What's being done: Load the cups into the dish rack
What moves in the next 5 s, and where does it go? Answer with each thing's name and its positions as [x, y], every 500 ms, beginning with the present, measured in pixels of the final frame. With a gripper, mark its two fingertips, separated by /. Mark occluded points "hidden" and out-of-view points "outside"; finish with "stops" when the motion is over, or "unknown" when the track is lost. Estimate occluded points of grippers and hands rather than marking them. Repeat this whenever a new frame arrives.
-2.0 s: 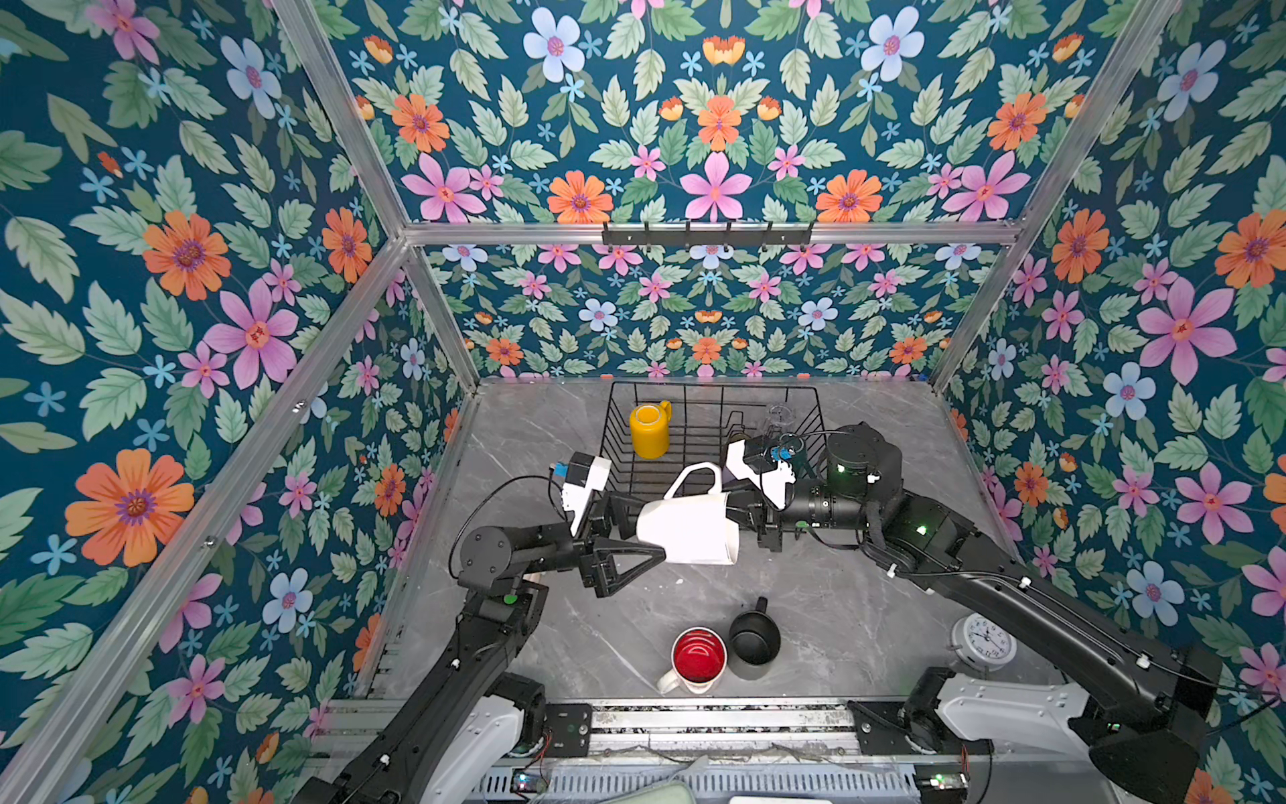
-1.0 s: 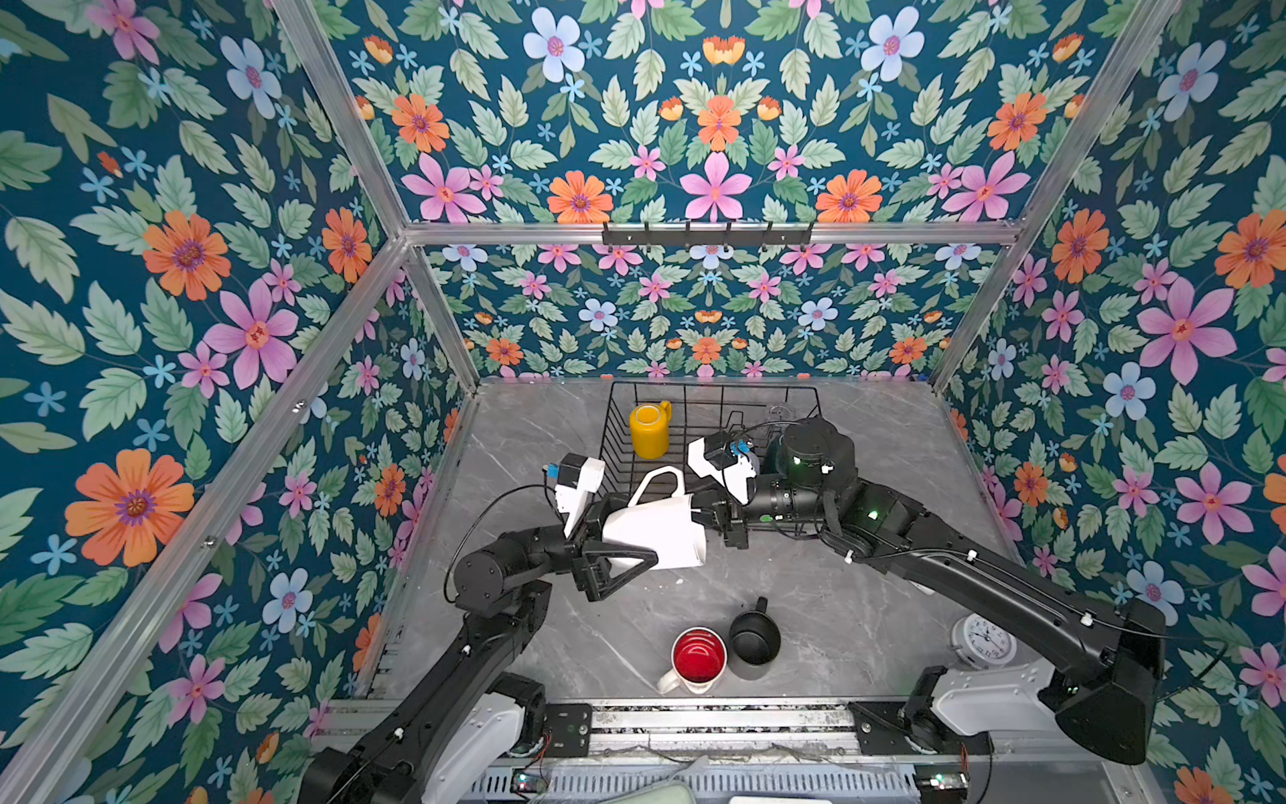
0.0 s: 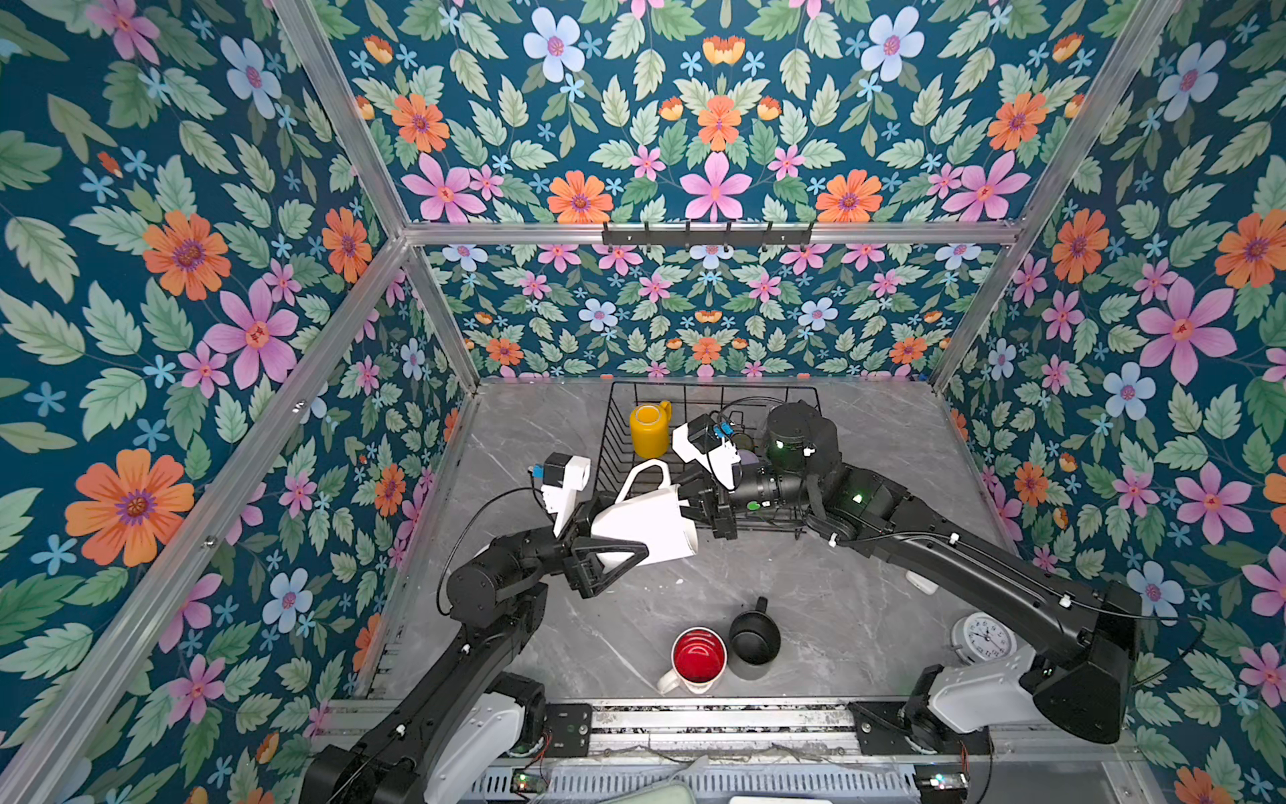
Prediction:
white mug: [645, 523] [645, 521] [649, 525] [653, 521] [657, 450] [674, 431] [694, 424] [697, 429] [697, 437] stops
robot's left gripper: [662, 511]/[649, 551] [662, 512]/[650, 543] [664, 511]/[651, 544] [665, 503]/[659, 539] [651, 445]/[674, 460] [650, 425]/[683, 427] [674, 417]/[712, 428] [679, 425]/[714, 438] [681, 436]/[715, 451] stops
robot's right gripper: [650, 502]/[650, 497] [648, 501]/[648, 496] [650, 502]/[652, 490] [680, 505]/[693, 470] [757, 488]/[796, 470] [793, 507]/[840, 505] [800, 527]/[846, 525] [810, 547]/[854, 548] [815, 555]/[858, 558] stops

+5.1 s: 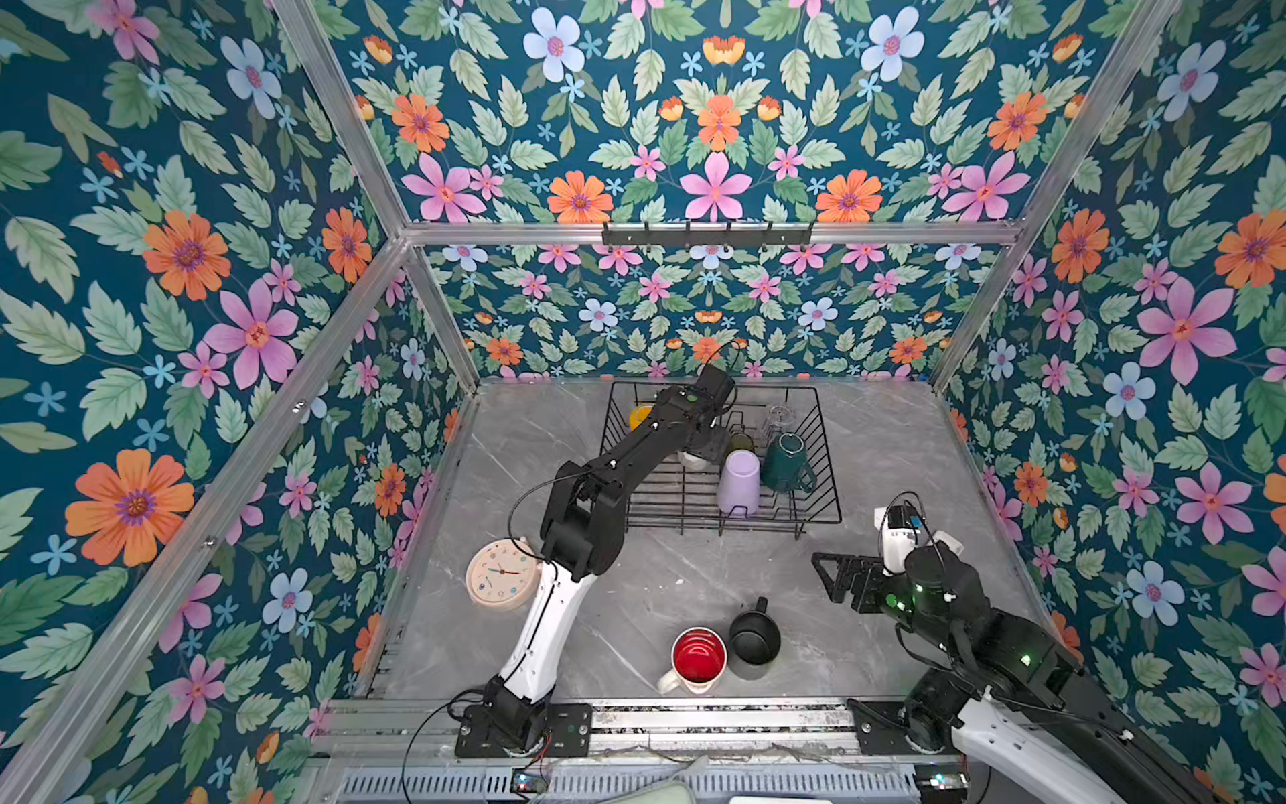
black mug: [753, 639] [753, 639] [753, 639] [753, 639] [753, 639] [754, 635] [755, 628] [758, 607] [761, 583] [760, 561] [739, 549]
robot's left gripper: [680, 439]/[713, 451] [676, 431]/[717, 447] [671, 421]/[714, 437] [639, 401]/[690, 410] [574, 425]/[631, 420] [540, 456]/[597, 443] [537, 466]/[593, 451] [548, 464]/[602, 451] [606, 464]/[649, 463] [665, 482]/[690, 500] [687, 503]/[694, 533]
robot's right gripper: [812, 559]/[854, 562] [810, 559]/[853, 562] [805, 558]/[845, 560] [791, 594]/[823, 590] [769, 624]/[800, 615] [759, 628]/[783, 621] [771, 623]/[774, 622] [800, 602]/[805, 601] [805, 558]/[809, 555] [783, 544]/[786, 540] [754, 526]/[757, 522]

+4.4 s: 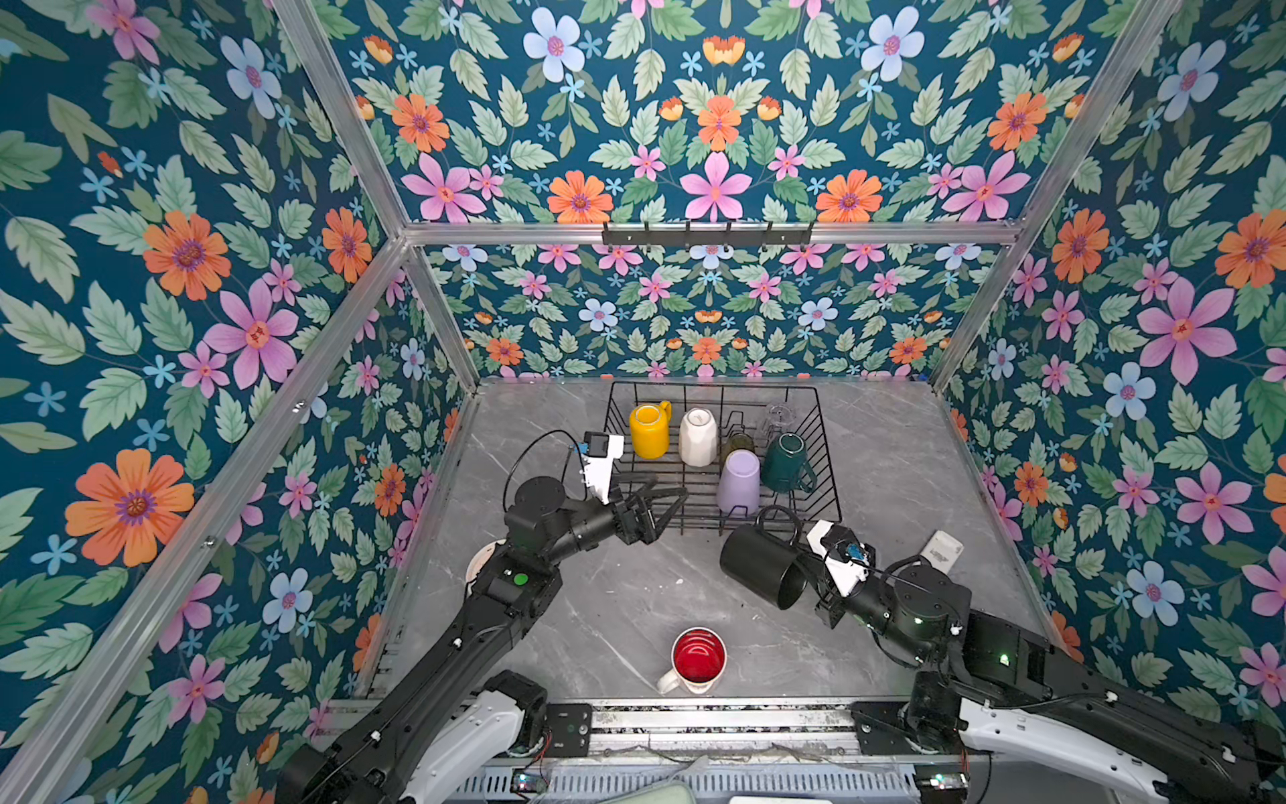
black mug: [764, 563] [744, 551] [723, 540] [708, 530] [709, 529] [709, 531] [706, 542] [696, 540] [681, 536] [671, 535] [667, 533]
robot's left gripper: [657, 477]/[685, 491] [685, 499]/[695, 527] [690, 514]/[691, 547] [688, 509]/[689, 542] [687, 504]/[688, 537] [687, 503]/[690, 541] [686, 501]/[690, 536] [689, 510]/[685, 549] stops
robot's right gripper: [785, 550]/[788, 546] [761, 528]/[764, 523] [735, 524]/[737, 519] [723, 509]/[725, 504] [721, 504]/[724, 499] [729, 514]/[730, 509] [726, 528]/[727, 523] [714, 517]/[716, 512] [696, 512]/[697, 507] [687, 512]/[689, 507] [685, 508]/[687, 503]

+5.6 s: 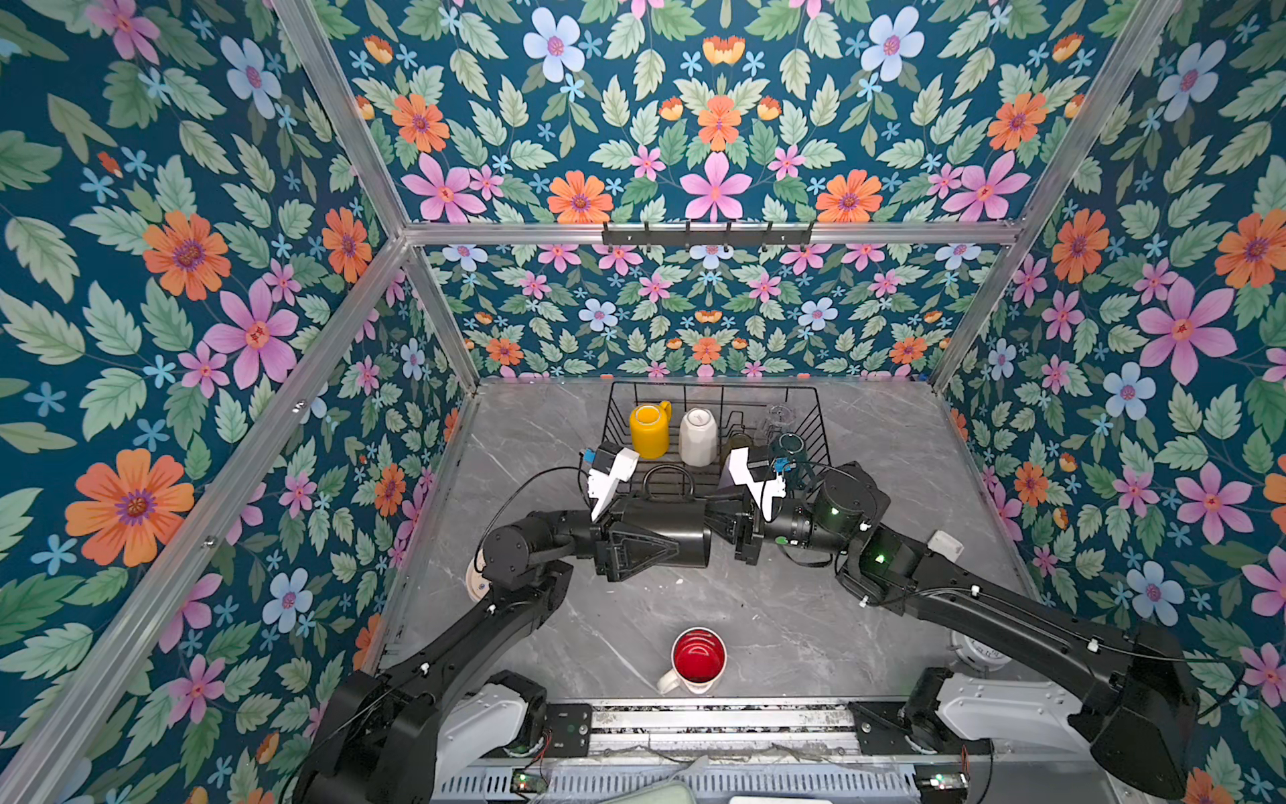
black mug: [665, 531] [672, 507] [660, 492] [644, 478] [641, 472] [644, 476] [644, 483] stops
robot's left gripper: [692, 518]/[678, 546] [693, 504]/[684, 534] [657, 467]/[687, 479] [628, 474]/[668, 481] [624, 476]/[665, 483] [627, 480]/[665, 488] [628, 485]/[665, 493] [627, 489]/[664, 497] [622, 490]/[667, 499] [626, 475]/[672, 483] [622, 454]/[670, 461]
robot's right gripper: [683, 505]/[685, 500] [713, 501]/[724, 471] [787, 524]/[821, 500] [810, 538]/[852, 525] [794, 542]/[838, 528] [797, 547]/[840, 533] [797, 551]/[839, 539] stops

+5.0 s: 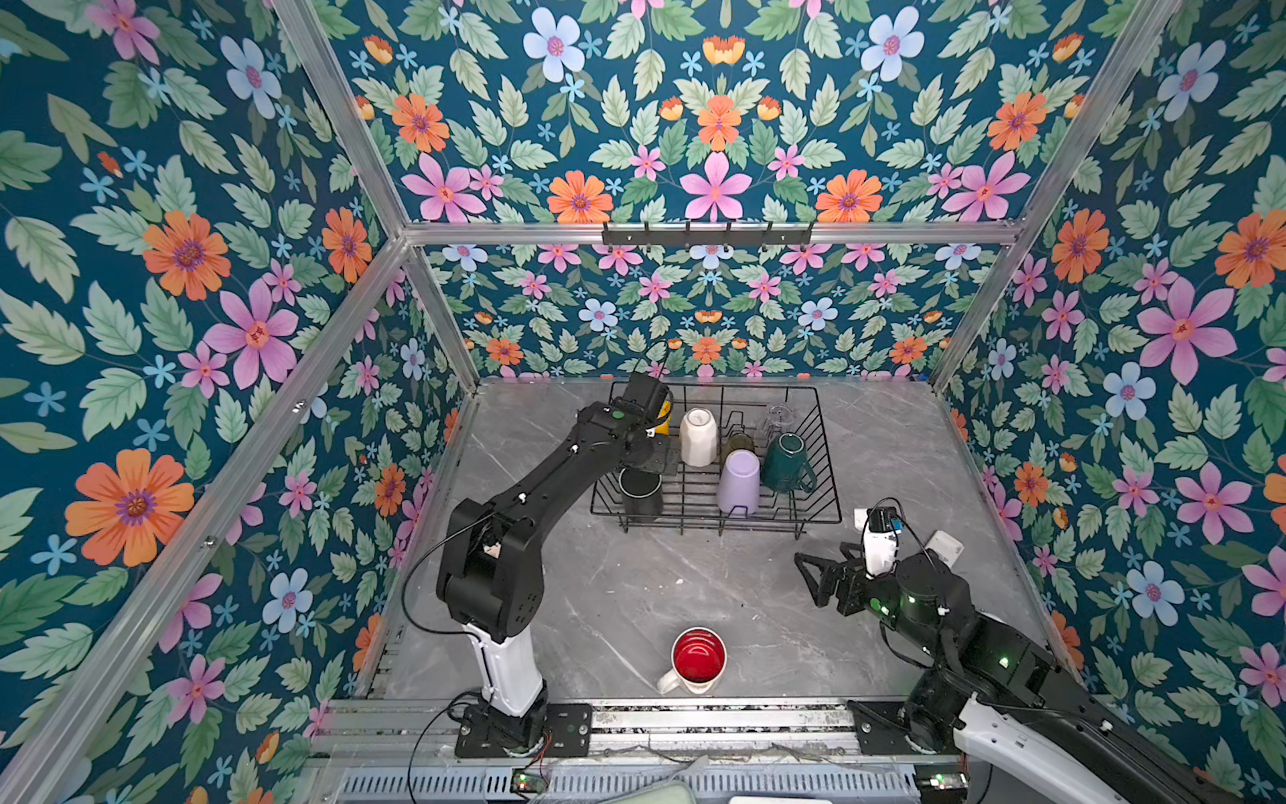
white mug with red interior: [695, 659] [695, 659] [695, 659] [694, 661] [688, 666] [699, 648] [739, 591] [766, 532] [739, 526] [712, 520] [686, 522]
robot's left gripper: [622, 454]/[670, 461] [580, 447]/[634, 449] [550, 467]/[605, 459] [517, 468]/[574, 455] [501, 480]/[558, 463] [493, 485]/[550, 466] [540, 469]/[594, 467] [649, 480]/[681, 514] [679, 498]/[695, 541] stops
robot's right gripper: [794, 558]/[837, 548] [766, 562]/[802, 553] [720, 617]/[750, 600] [703, 646]/[723, 635] [707, 649]/[713, 646] [717, 640]/[721, 637] [761, 589]/[765, 589] [776, 529]/[777, 531] [749, 504]/[749, 505] [717, 516]/[718, 517] [686, 526]/[686, 527]

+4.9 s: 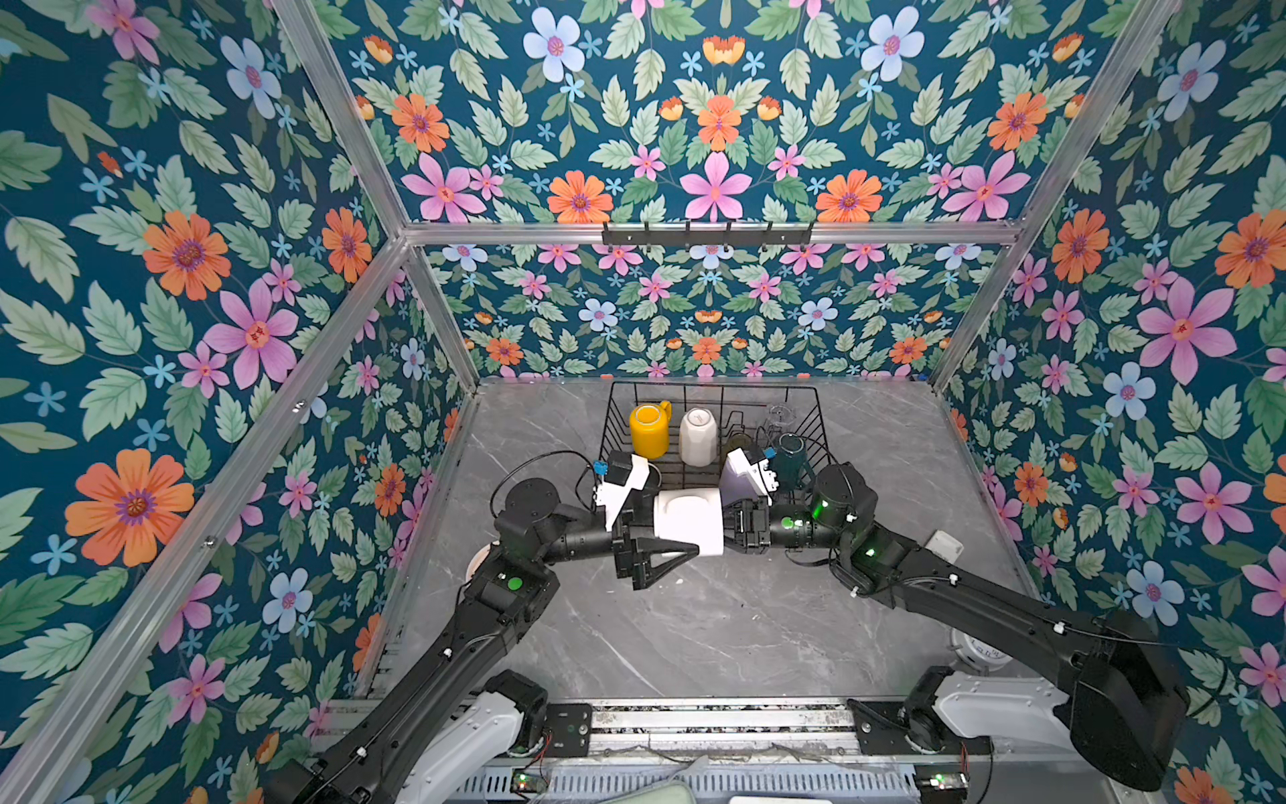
white mug with red interior: [689, 523] [676, 521] [669, 517] [667, 523] [669, 523] [667, 505] [671, 473] [676, 459] [682, 464] [690, 473] [695, 481]
robot's left gripper: [685, 498]/[697, 545] [688, 504]/[696, 548] [686, 503]/[695, 546] [686, 502]/[694, 552] [687, 502]/[695, 546] [679, 485]/[695, 526] [672, 459]/[701, 483] [661, 457]/[698, 468] [671, 465]/[712, 475] [679, 475]/[718, 486] [677, 482]/[716, 493]
robot's right gripper: [691, 524]/[692, 525] [675, 524]/[675, 525] [668, 521]/[667, 523] [666, 527]/[665, 528] [669, 526]/[669, 528] [707, 515]/[711, 523] [793, 522]/[829, 521] [803, 525]/[847, 525] [807, 537]/[850, 536] [815, 547]/[858, 545] [815, 549]/[857, 547]

